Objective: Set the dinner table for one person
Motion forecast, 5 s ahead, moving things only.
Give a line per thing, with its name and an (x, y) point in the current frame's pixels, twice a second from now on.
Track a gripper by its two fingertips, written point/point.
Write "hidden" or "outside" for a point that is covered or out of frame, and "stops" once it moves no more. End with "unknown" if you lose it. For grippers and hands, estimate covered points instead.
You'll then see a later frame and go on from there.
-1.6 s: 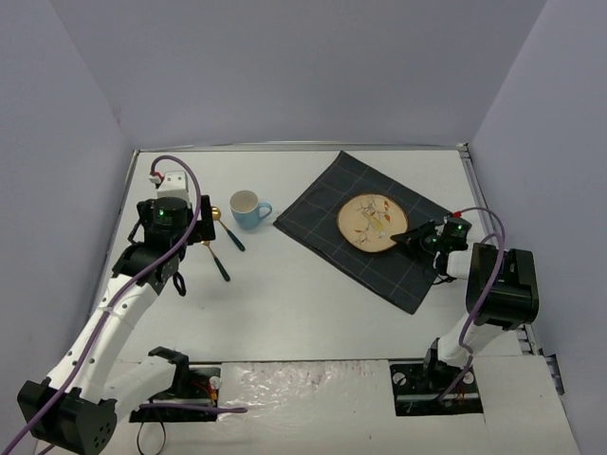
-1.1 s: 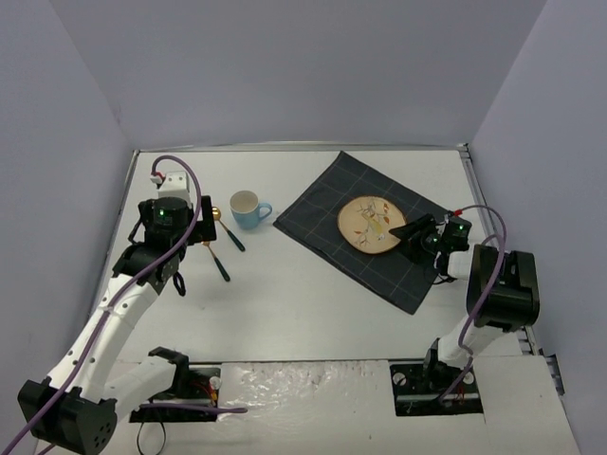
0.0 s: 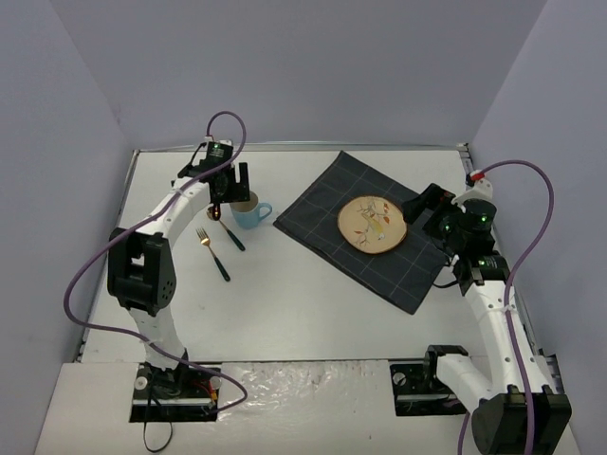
light blue mug: (249, 209) (249, 209) (249, 210) (263, 215) (283, 219) (285, 222) (294, 221) (354, 212) (409, 211) (451, 217) (450, 215)
robot's left gripper: (217, 201)/(243, 199) (227, 205)/(236, 204) (234, 205)/(234, 205) (254, 201)/(254, 201) (270, 211)/(270, 211) (273, 212)/(273, 212) (272, 210)/(277, 212) (233, 194)/(266, 202) (195, 222)/(230, 224) (188, 227)/(223, 230) (187, 227)/(223, 230)
robot's right gripper: (405, 205)/(433, 217) (400, 207)/(428, 216) (382, 211)/(411, 215) (318, 230)/(341, 213) (300, 239)/(313, 224) (301, 235)/(307, 228) (303, 236)/(305, 234) (339, 239)/(341, 238) (424, 224)/(426, 224) (451, 233)/(453, 233) (451, 227)/(453, 227)

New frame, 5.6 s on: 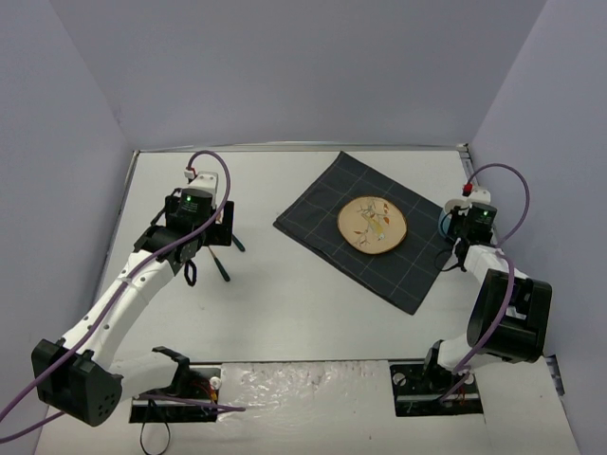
gold fork with green handle: (213, 254) (213, 254) (213, 254) (213, 254) (213, 254) (213, 256) (224, 243) (270, 195) (317, 196) (328, 204) (323, 202)
robot's left gripper: (187, 227)/(222, 230) (188, 226)/(223, 230) (190, 232)/(225, 232) (197, 256)/(228, 245) (208, 268)/(229, 257) (212, 265)/(218, 261) (214, 257)/(215, 256) (279, 193)/(280, 193) (317, 199)/(318, 200) (325, 207)/(326, 207) (319, 206)/(320, 207)
robot's right gripper: (454, 231)/(456, 232) (448, 227)/(471, 232) (431, 179)/(465, 186) (389, 189)/(421, 190) (378, 198)/(408, 197) (378, 199)/(407, 198) (379, 199)/(408, 198) (382, 198)/(412, 197) (387, 203)/(417, 204) (389, 206)/(419, 208) (390, 207)/(421, 210)

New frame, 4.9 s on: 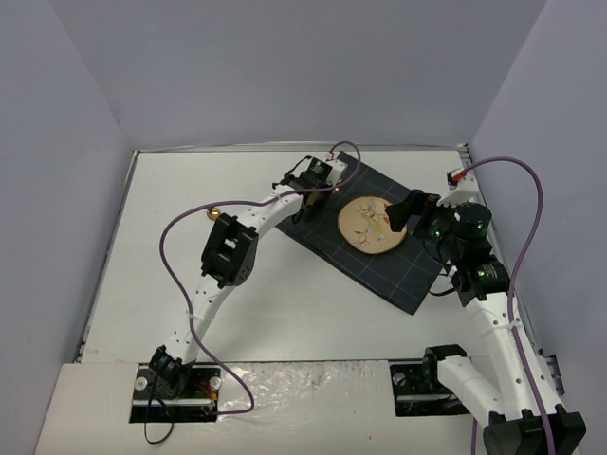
robot's left gripper: (320, 206)/(321, 207) (318, 207)/(319, 207) (316, 208)/(317, 209) (298, 203)/(317, 212) (252, 194)/(280, 195) (214, 242)/(236, 233) (224, 239)/(233, 235) (237, 246)/(239, 246) (339, 228)/(340, 229) (386, 254)/(388, 255) (399, 267)/(400, 268)
robot's right gripper: (389, 208)/(420, 210) (390, 208)/(421, 210) (390, 208)/(421, 210) (391, 207)/(422, 210) (389, 210)/(420, 211) (380, 215)/(410, 214) (381, 215)/(411, 213) (382, 215)/(412, 213) (409, 199)/(445, 194) (426, 206)/(466, 202) (426, 215)/(466, 210)

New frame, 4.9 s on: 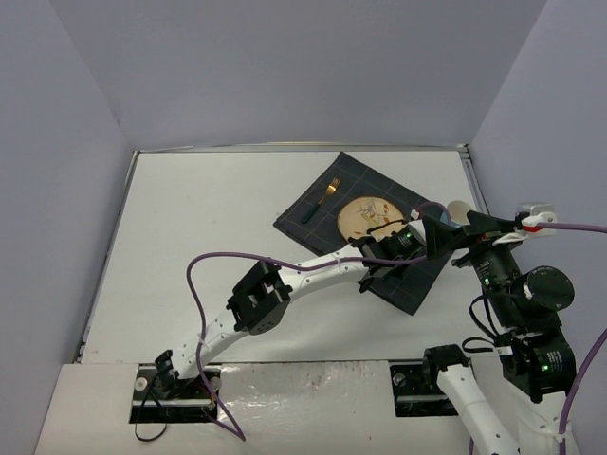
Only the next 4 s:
robot's left gripper: (399, 264)/(400, 265) (402, 265)/(403, 266) (409, 267)/(410, 268) (410, 268)/(412, 269) (401, 262)/(421, 274) (359, 230)/(391, 246) (200, 216)/(240, 216) (132, 243)/(176, 234) (127, 247)/(168, 234)
robot's right gripper: (426, 212)/(466, 208) (426, 219)/(466, 214) (426, 221)/(466, 216) (426, 223)/(465, 218) (430, 226)/(471, 221) (460, 224)/(508, 221) (471, 245)/(521, 249) (479, 256)/(527, 264) (477, 252)/(524, 261)

